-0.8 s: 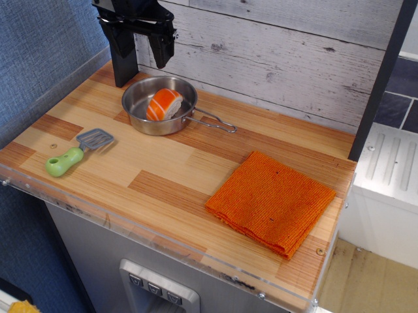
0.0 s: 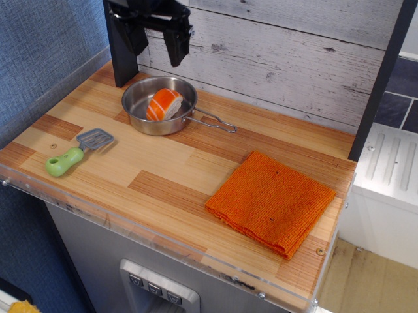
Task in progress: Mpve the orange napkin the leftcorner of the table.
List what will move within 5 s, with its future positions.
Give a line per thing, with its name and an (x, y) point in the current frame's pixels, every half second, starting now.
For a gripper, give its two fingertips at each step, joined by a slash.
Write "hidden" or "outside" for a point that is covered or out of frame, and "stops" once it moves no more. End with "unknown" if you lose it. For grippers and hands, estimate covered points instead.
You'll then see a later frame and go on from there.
orange napkin: (271, 203) (271, 203) (271, 203) (271, 203) (271, 203) (268, 199) (240, 182) (196, 164) (157, 167) (140, 171) (139, 172)
small steel pan: (161, 106) (161, 106) (161, 106) (161, 106) (161, 106) (161, 106) (161, 106) (155, 105) (145, 100) (141, 97) (141, 97)
toy salmon sushi: (164, 105) (164, 105) (164, 105) (164, 105) (164, 105) (164, 105) (164, 105) (156, 104) (148, 98) (144, 96) (144, 96)
black robot gripper: (138, 54)/(176, 65) (169, 70)/(212, 84) (206, 130)/(250, 149) (225, 168)/(266, 194) (232, 187)/(270, 215) (229, 190)/(266, 218) (202, 176)/(238, 201) (158, 161)/(194, 181) (118, 165)/(155, 184) (105, 164)/(145, 183) (109, 141)/(151, 158)

